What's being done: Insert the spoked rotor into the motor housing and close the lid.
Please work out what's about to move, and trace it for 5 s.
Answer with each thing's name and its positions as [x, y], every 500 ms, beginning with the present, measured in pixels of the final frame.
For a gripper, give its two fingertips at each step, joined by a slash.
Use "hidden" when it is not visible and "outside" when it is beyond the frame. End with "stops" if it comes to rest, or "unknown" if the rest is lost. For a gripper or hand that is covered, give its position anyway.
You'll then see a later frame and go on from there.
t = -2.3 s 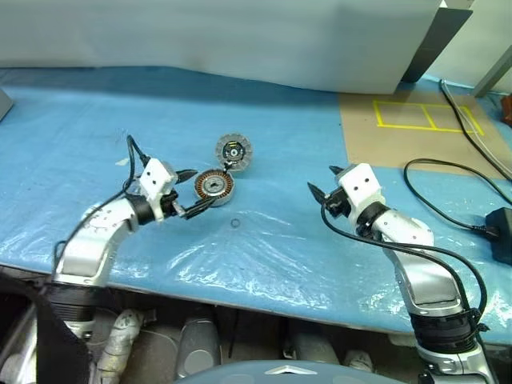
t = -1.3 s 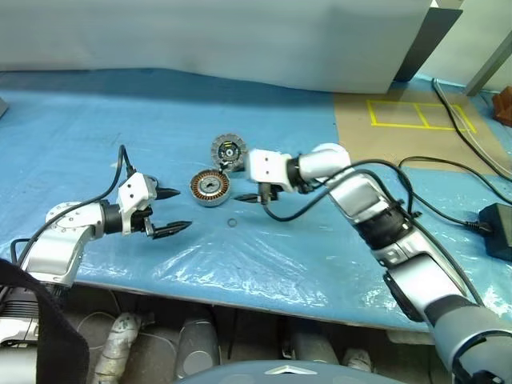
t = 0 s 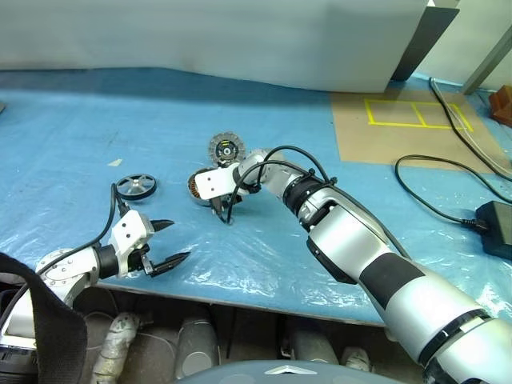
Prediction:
motor housing with copper coils: [207, 186] [219, 199] [254, 214] [268, 221] [271, 222] [274, 224] [276, 225] [276, 227] stops
round lid with circuit board: [226, 150] [229, 157] [265, 172] [282, 178] [285, 180] [287, 181] [289, 182] [289, 184] stops
small dark ring: [230, 222] [231, 221] [231, 222] [232, 222] [233, 222] [235, 222] [235, 224] [235, 225] [238, 231] [247, 223] [266, 216]
left gripper: [175, 222]/[191, 252] [180, 220]/[196, 250] [190, 217]/[203, 248] [197, 215]/[208, 247] [201, 217]/[212, 249] [215, 215]/[227, 246] [227, 211]/[243, 239] [234, 217]/[242, 231] [239, 227]/[241, 233] [248, 219]/[250, 227] [266, 210]/[268, 221]
right gripper: [206, 184]/[212, 205] [219, 196]/[229, 212] [255, 211]/[267, 227] [269, 218]/[282, 234] [273, 219]/[289, 250] [292, 195]/[294, 235] [320, 198]/[303, 227] [330, 205]/[308, 232] [327, 210]/[306, 238] [328, 216]/[307, 243] [334, 219]/[310, 243]

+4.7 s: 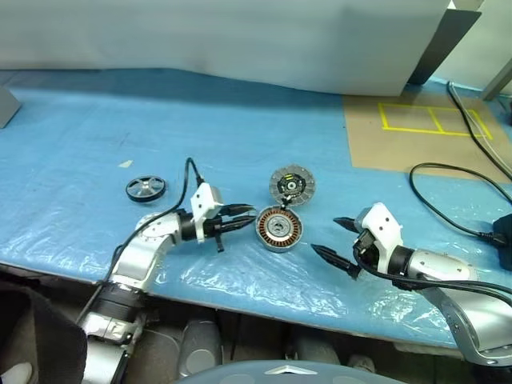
round lid with circuit board: [292, 186] [293, 186] [294, 186] [294, 186] [290, 186] [282, 185] [274, 182] stops
small dark ring: [254, 213] [276, 219] [278, 224] [281, 224] [278, 225] [274, 226] [279, 223] stops
left gripper: [254, 207]/[257, 217] [276, 213]/[278, 224] [280, 218]/[282, 229] [282, 219]/[284, 228] [277, 219]/[281, 234] [262, 218]/[268, 244] [232, 229]/[238, 254] [228, 230]/[235, 254] [228, 229]/[234, 253] [229, 224]/[236, 249] [230, 219]/[237, 245]
right gripper: [333, 219]/[310, 244] [334, 218]/[309, 242] [334, 218]/[309, 242] [337, 218]/[311, 241] [336, 217]/[310, 240] [323, 215]/[301, 235] [277, 218]/[275, 223] [281, 209]/[282, 214] [274, 204]/[274, 209] [270, 204]/[270, 208] [266, 204]/[265, 208]

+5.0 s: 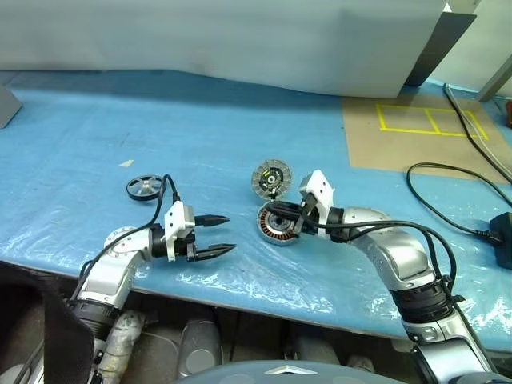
left gripper: [230, 219]/[237, 245] [232, 220]/[238, 245] [234, 221]/[240, 246] [235, 221]/[242, 246] [235, 224]/[241, 248] [231, 230]/[238, 254] [230, 230]/[236, 254] [232, 230]/[238, 254] [238, 226]/[245, 251] [245, 222]/[252, 247] [254, 216]/[261, 242]
right gripper: [266, 204]/[265, 208] [269, 203]/[269, 208] [270, 207]/[270, 212] [266, 198]/[264, 202] [270, 208]/[270, 214] [271, 210]/[271, 216] [269, 190]/[267, 194] [272, 208]/[271, 213] [275, 217]/[274, 222] [278, 226]/[277, 231] [274, 200]/[272, 204]

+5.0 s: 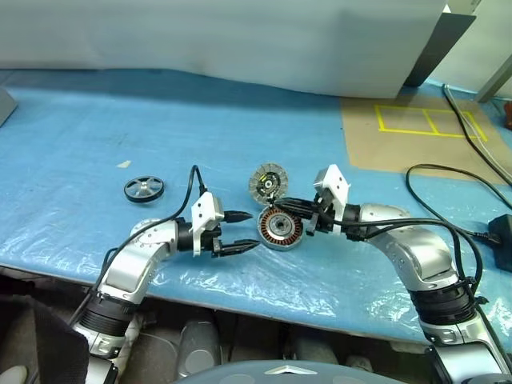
left gripper: [254, 216]/[261, 242] [255, 214]/[263, 240] [257, 209]/[265, 234] [256, 211]/[264, 237] [251, 218]/[258, 246] [250, 218]/[257, 246] [250, 219]/[257, 246] [248, 222]/[254, 249] stops
right gripper: [274, 200]/[272, 204] [279, 222]/[278, 226] [275, 202]/[274, 207] [273, 207]/[274, 215] [270, 210]/[268, 215] [274, 220]/[273, 225] [274, 206]/[277, 216] [273, 202]/[266, 238] [273, 207]/[274, 228] [273, 222]/[276, 230] [273, 222]/[276, 229]

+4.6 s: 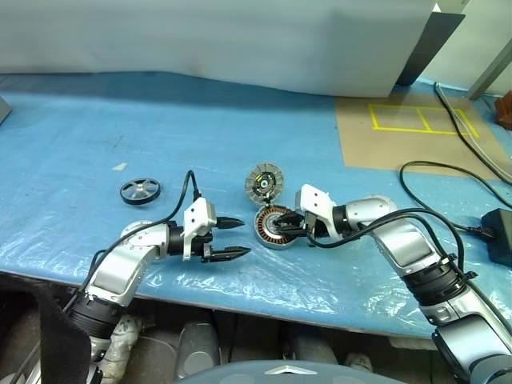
right gripper: [273, 222]/[276, 230] [274, 222]/[276, 229] [274, 223]/[275, 228] [273, 222]/[274, 226] [273, 221]/[275, 224] [274, 221]/[277, 226] [275, 219]/[279, 227] [276, 212]/[280, 230] [268, 210]/[268, 218] [266, 210]/[266, 218] [264, 213]/[263, 220]

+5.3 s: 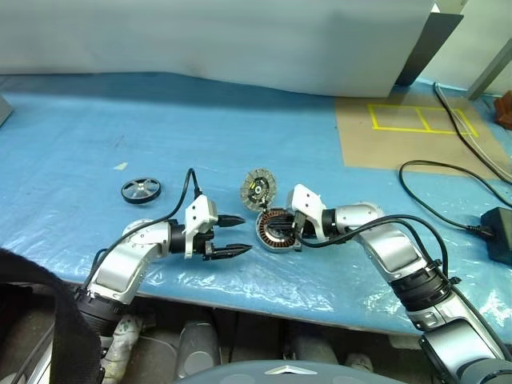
right gripper: [268, 219]/[267, 226] [272, 208]/[271, 213] [281, 206]/[277, 229] [272, 201]/[275, 229] [274, 201]/[277, 226] [275, 200]/[279, 226] [277, 197]/[282, 223] [271, 199]/[282, 223] [268, 202]/[282, 225] [264, 205]/[280, 228] [262, 205]/[279, 230]

